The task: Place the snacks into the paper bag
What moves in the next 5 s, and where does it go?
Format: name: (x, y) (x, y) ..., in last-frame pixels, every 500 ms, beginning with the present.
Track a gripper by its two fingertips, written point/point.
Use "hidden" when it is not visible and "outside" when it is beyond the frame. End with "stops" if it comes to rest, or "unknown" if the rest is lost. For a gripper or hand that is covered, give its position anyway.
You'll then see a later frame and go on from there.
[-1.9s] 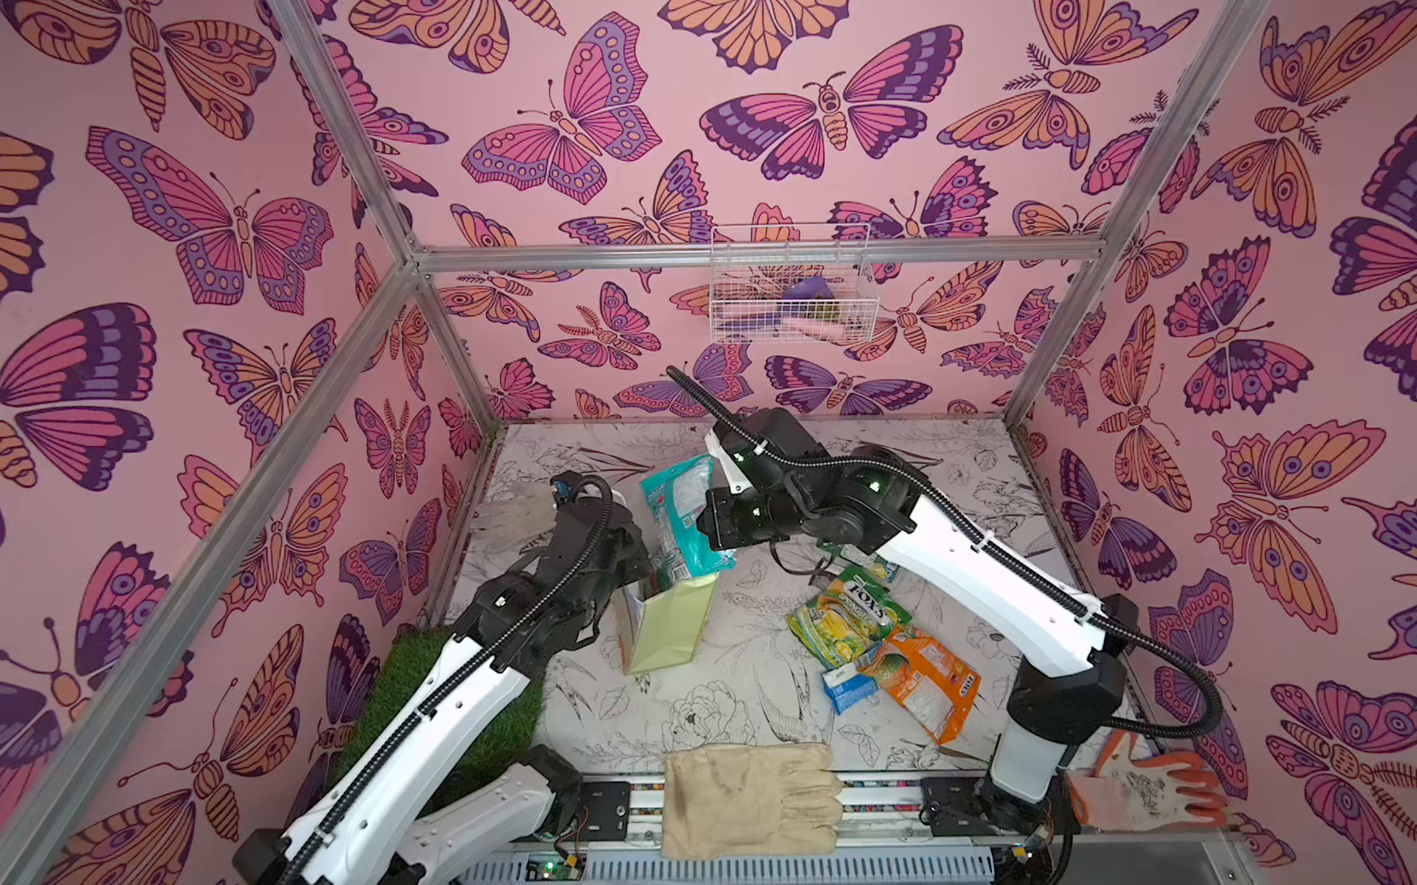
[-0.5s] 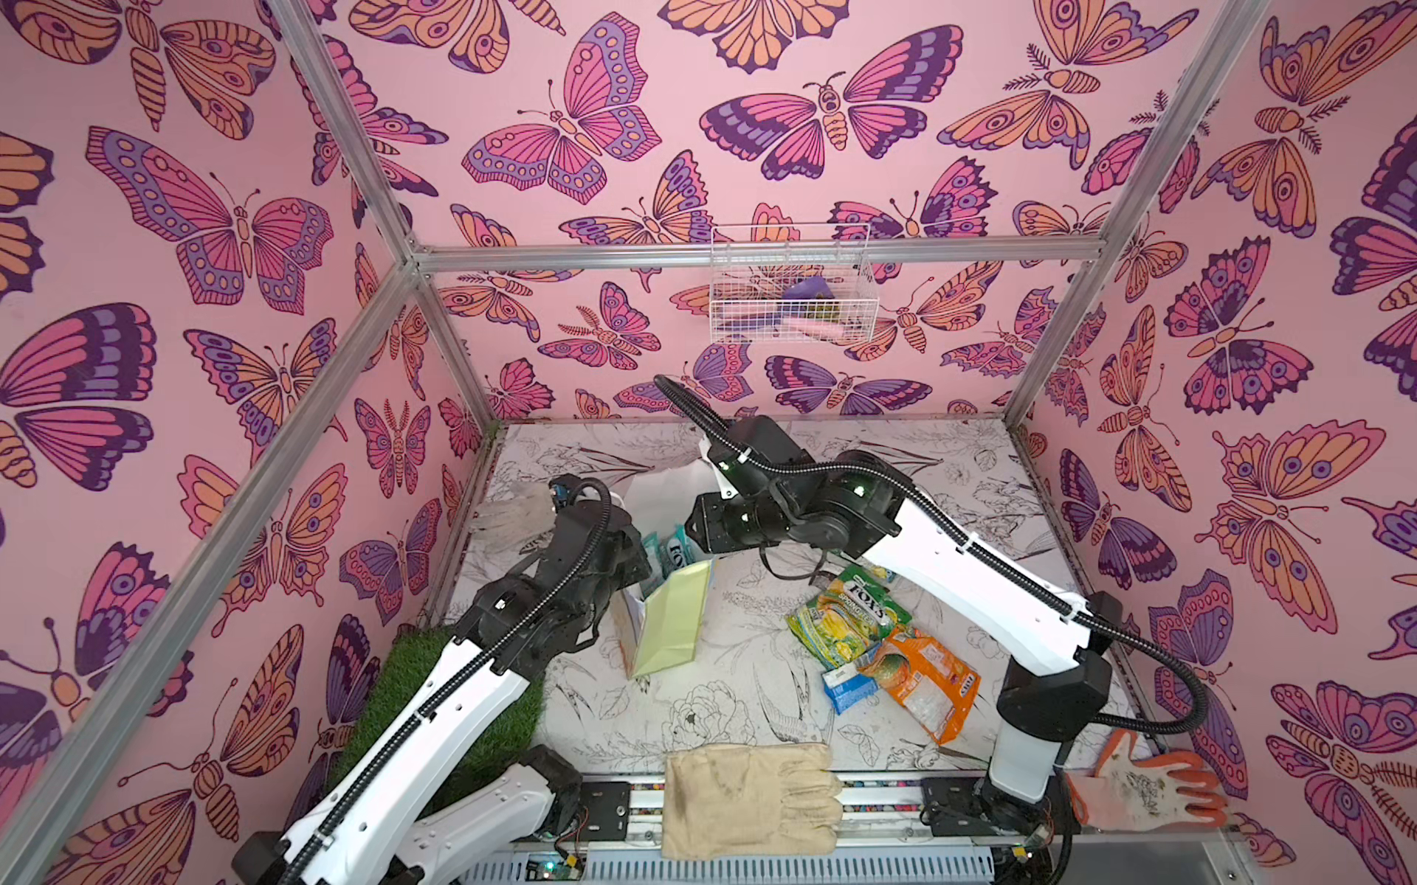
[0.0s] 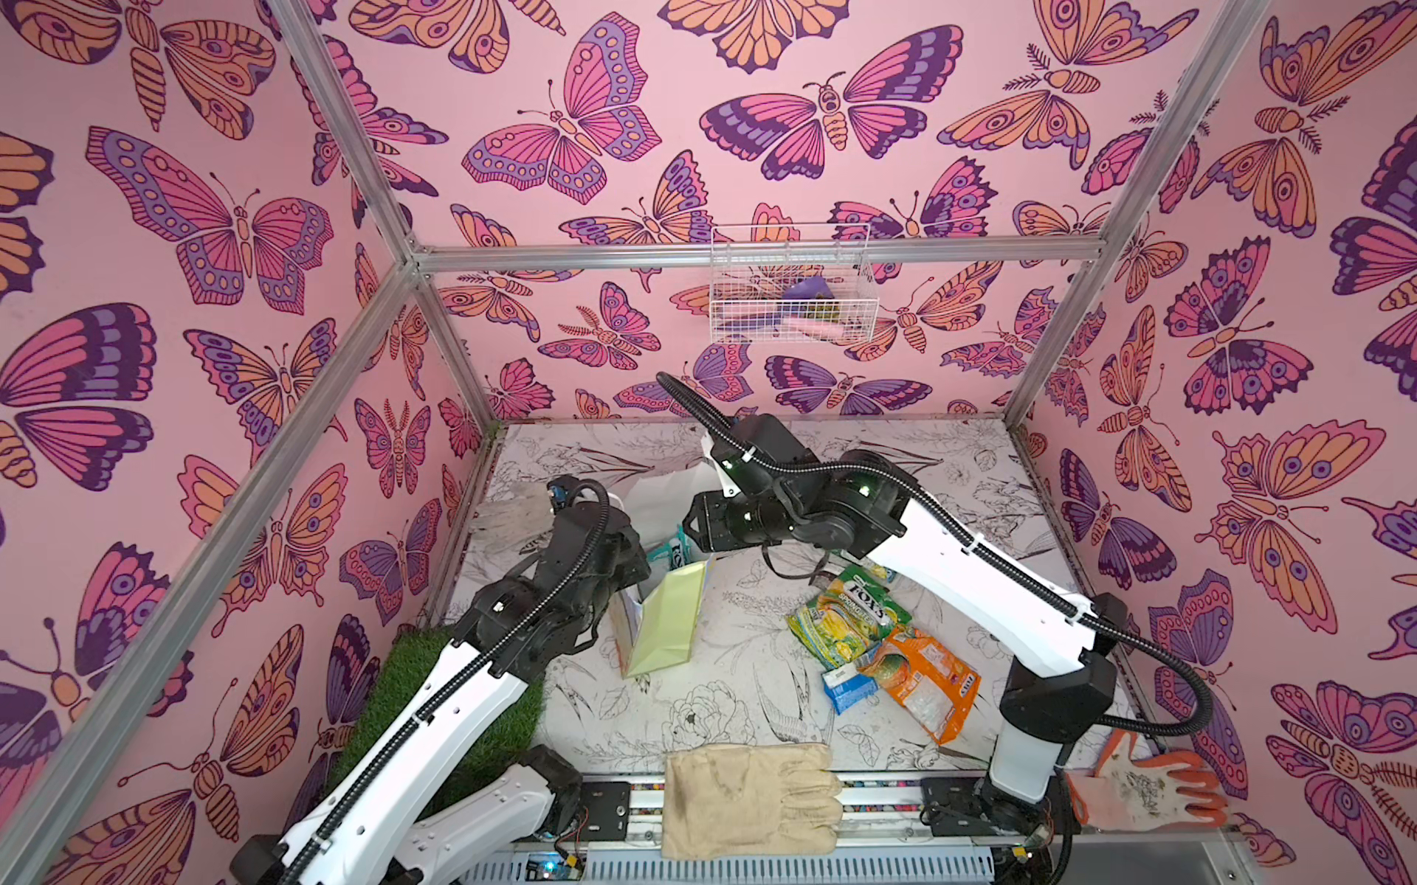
white and green paper bag: (669, 569) (669, 569) (669, 569) (672, 566) (701, 571) (697, 564) stops
teal snack pouch: (669, 571) (669, 571) (669, 571) (675, 569) (706, 581) (694, 573) (686, 568) stops
right gripper: (680, 518)/(689, 542) (724, 471)/(724, 502) (702, 478)/(704, 498) (710, 490)/(713, 497) (745, 512)/(747, 519) (750, 509)/(751, 517) (779, 521)/(779, 538) (835, 534)/(837, 559) (887, 584)/(883, 609) (914, 631)/(909, 661) (922, 656)/(915, 691)

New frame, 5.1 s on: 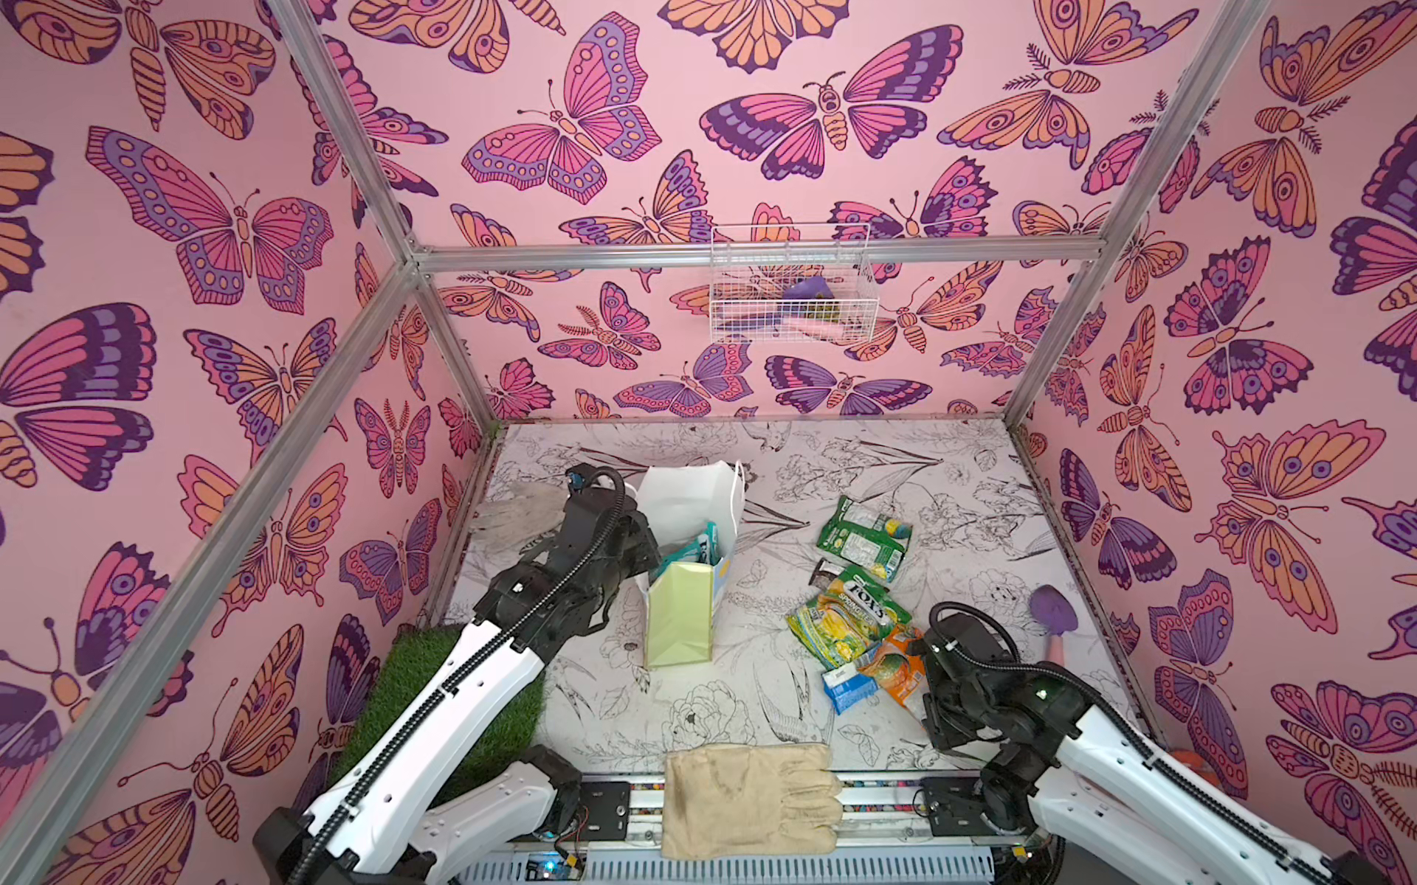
orange snack bag: (921, 681) (921, 681) (925, 677) (929, 670) (933, 668) (936, 668) (936, 667) (936, 666) (938, 659) (942, 652) (943, 649)
right gripper: (923, 662)/(917, 697) (922, 672)/(913, 706) (917, 671)/(911, 702) (917, 668)/(913, 693) (925, 663)/(922, 683) (933, 657)/(930, 675) (936, 658)/(933, 677) (940, 659)/(935, 679) (939, 654)/(935, 676) (942, 649)/(938, 673) (948, 638)/(944, 669)

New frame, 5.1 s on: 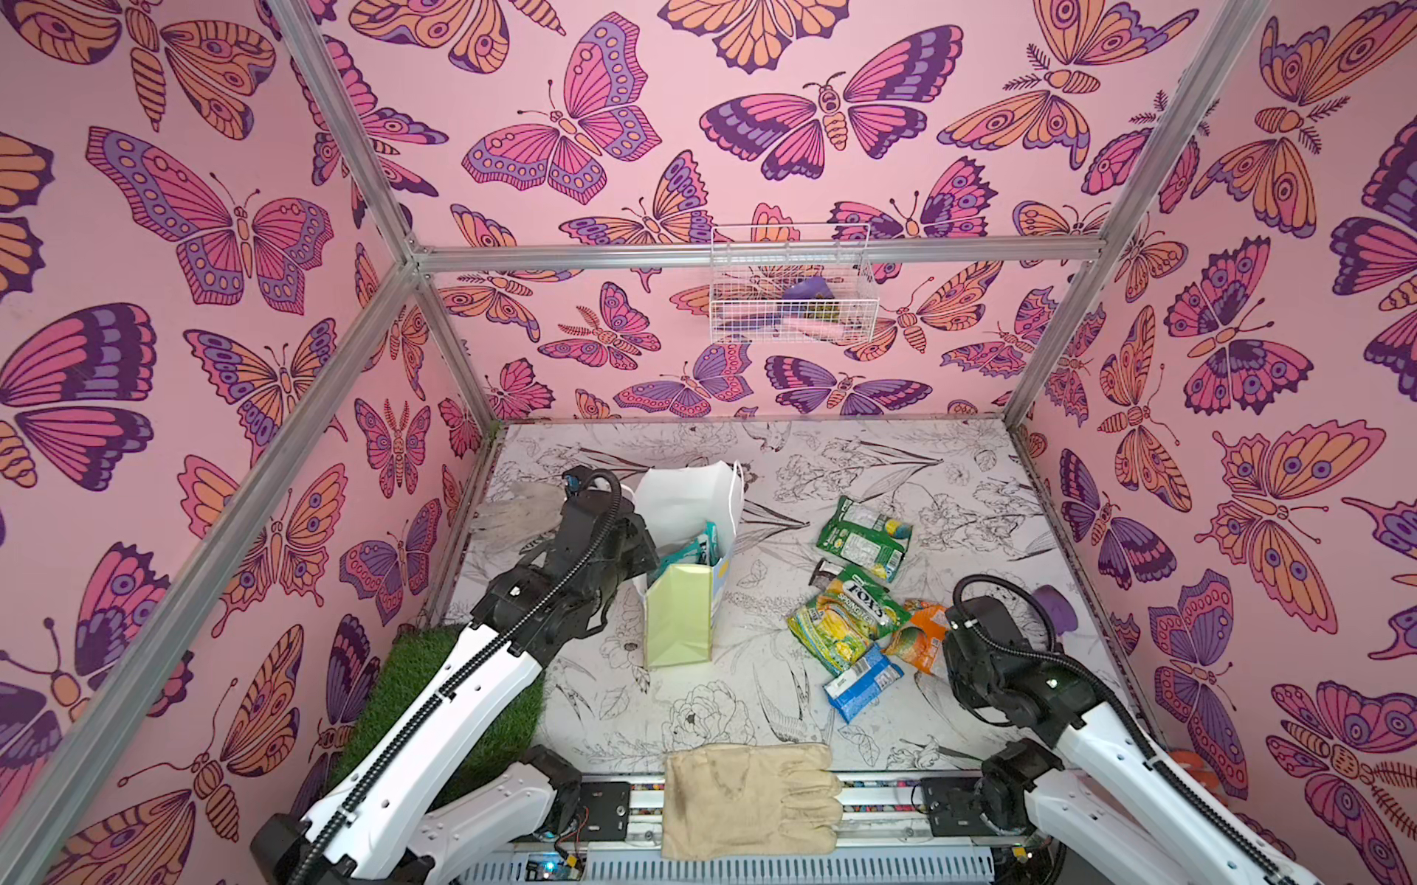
small blue snack pack: (861, 684) (861, 684) (861, 684) (861, 687) (862, 689) (865, 688) (869, 658) (852, 607) (829, 552) (806, 498) (759, 478)
right gripper: (950, 635)/(945, 668) (906, 639)/(917, 676) (866, 645)/(891, 684) (849, 659)/(876, 695) (856, 669)/(871, 693) (862, 672)/(872, 689) (869, 643)/(876, 654) (850, 593)/(855, 602) (825, 540)/(828, 548) (799, 487)/(801, 493) (753, 469)/(755, 476)

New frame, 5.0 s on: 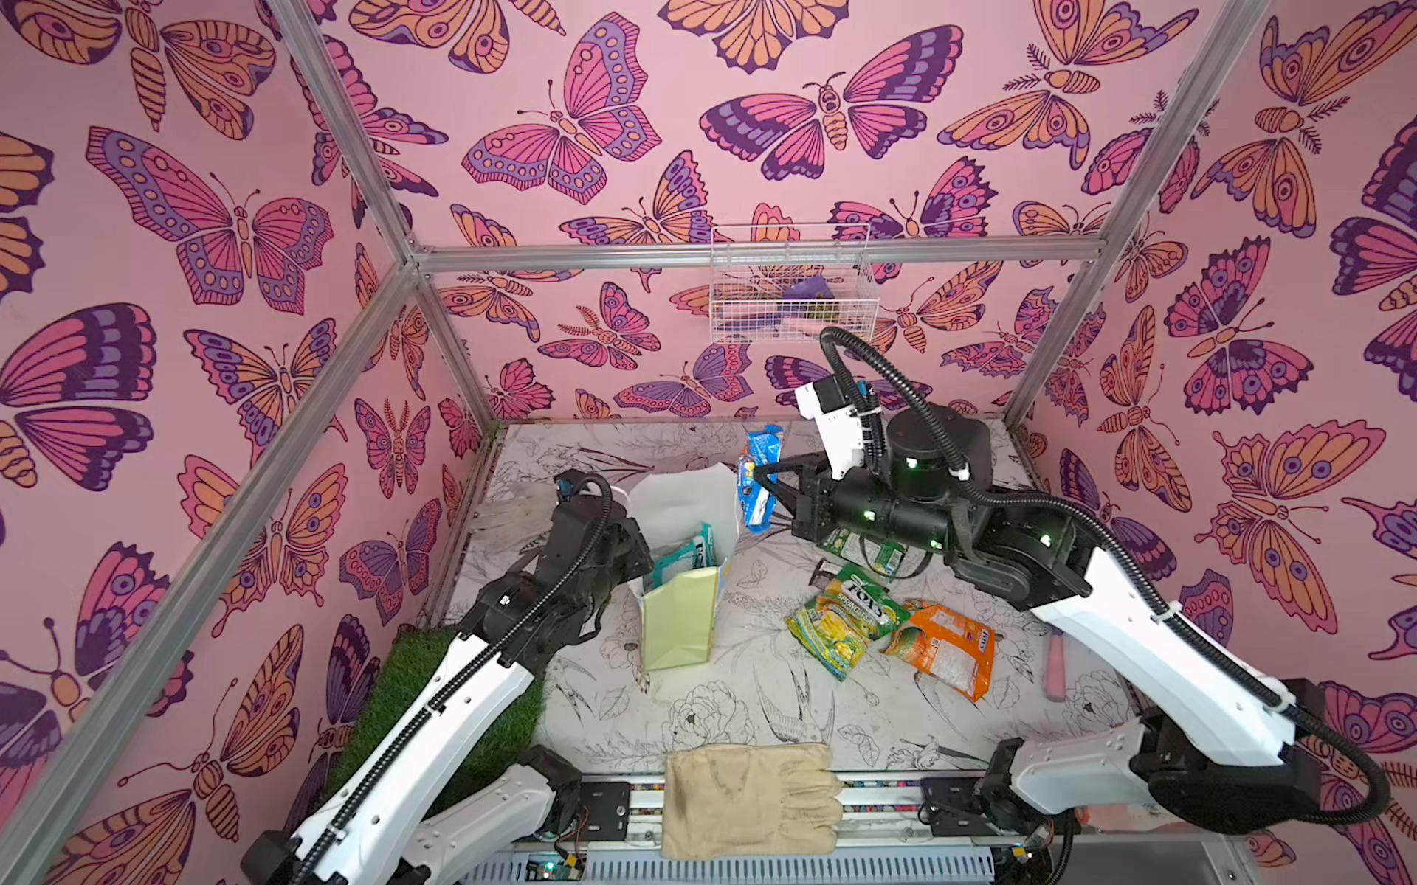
small blue snack pack: (759, 478) (726, 465) (713, 471) (700, 478) (694, 492) (691, 512) (687, 534) (683, 557) stops
right gripper: (753, 469)/(755, 476) (720, 454)/(722, 460) (707, 460)/(709, 467) (694, 466)/(696, 473) (687, 480)/(689, 487) (685, 499)/(687, 505) (713, 496)/(722, 515) (750, 488)/(766, 523) (825, 485)/(839, 519) (843, 526)/(861, 558) (844, 571)/(867, 601)

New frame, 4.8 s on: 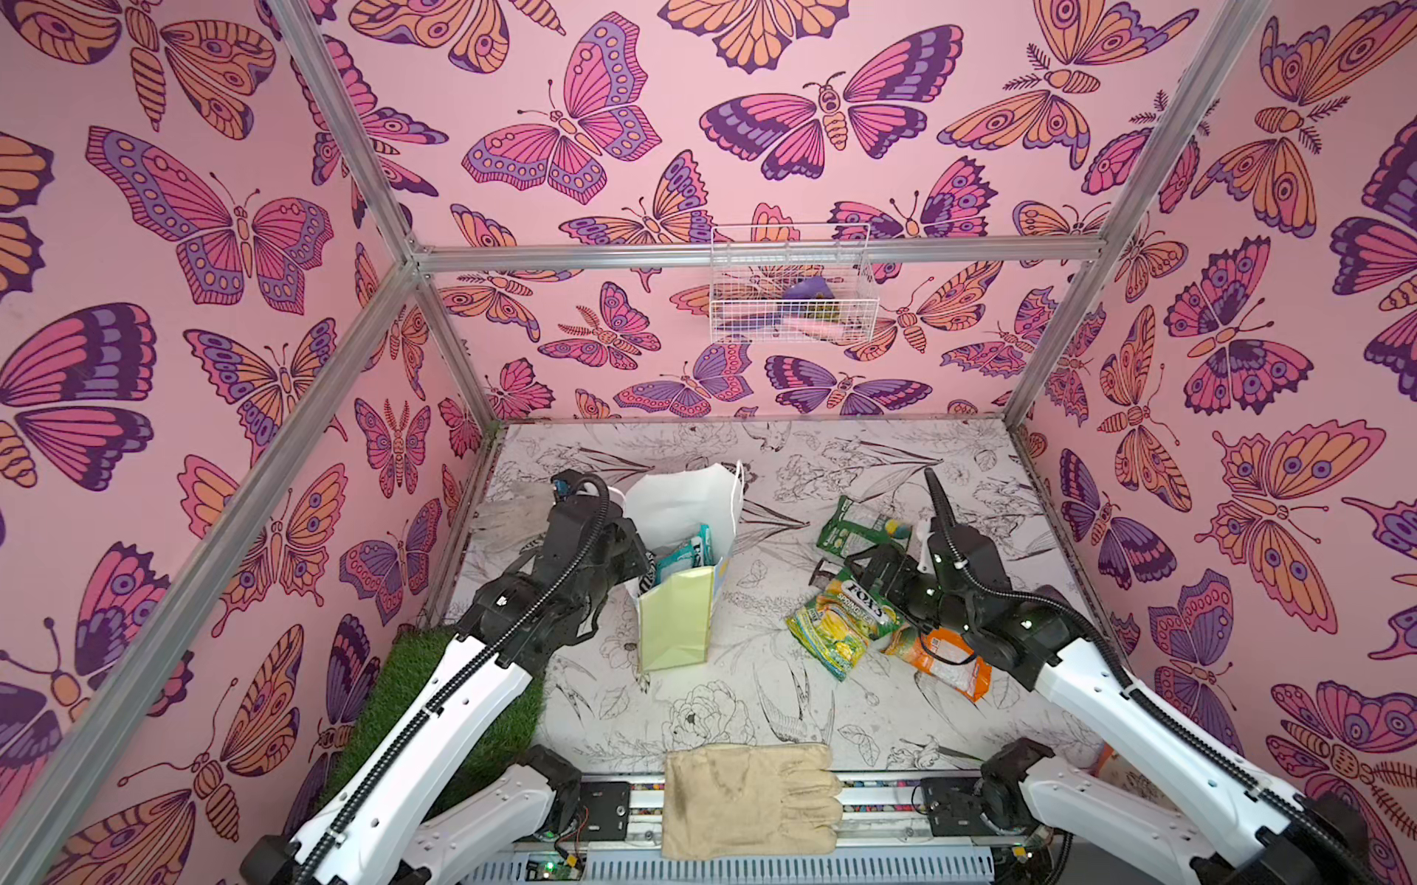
right gripper: (844, 558)/(866, 589) (846, 591)/(868, 619) (848, 606)/(868, 635) (845, 615)/(865, 640) (844, 623)/(863, 643) (847, 629)/(859, 641) (853, 630)/(857, 637) (855, 626)/(860, 633) (859, 615)/(864, 622) (861, 608)/(866, 615) (861, 599)/(866, 605)

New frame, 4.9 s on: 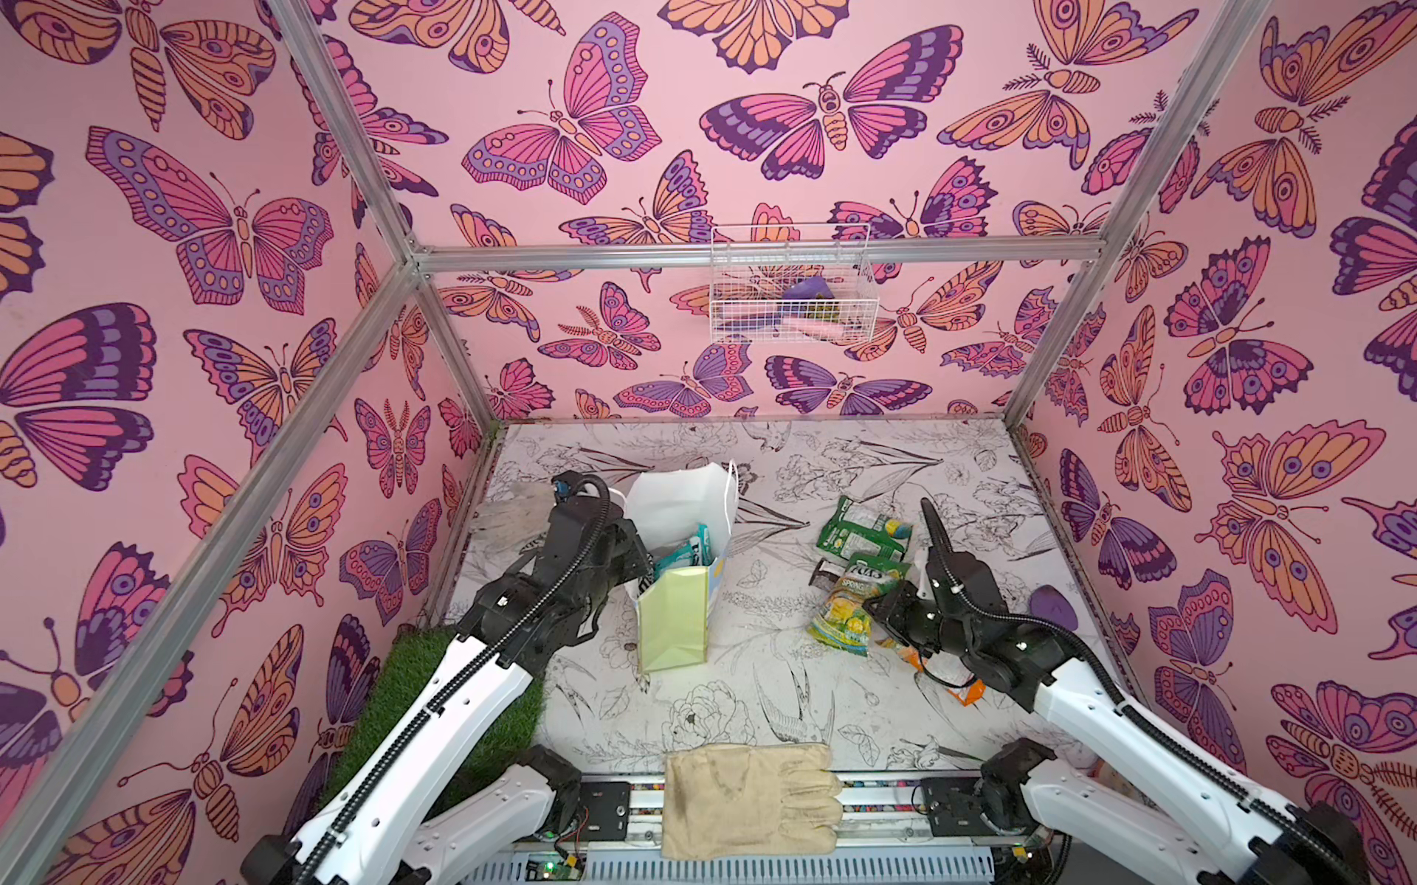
green and yellow Fox's candy bag: (855, 602) (857, 593) (852, 582) (844, 575) (834, 565) (826, 549) (818, 532) (823, 492) (786, 468) (748, 466) (722, 472)
right gripper: (861, 602)/(866, 608) (861, 591)/(866, 597) (858, 580)/(862, 586) (852, 573)/(856, 580) (844, 563)/(848, 570) (837, 546)/(840, 554) (831, 530)/(833, 539) (839, 496)/(841, 503) (804, 473)/(806, 479) (763, 468)/(765, 475) (736, 474)/(738, 481)

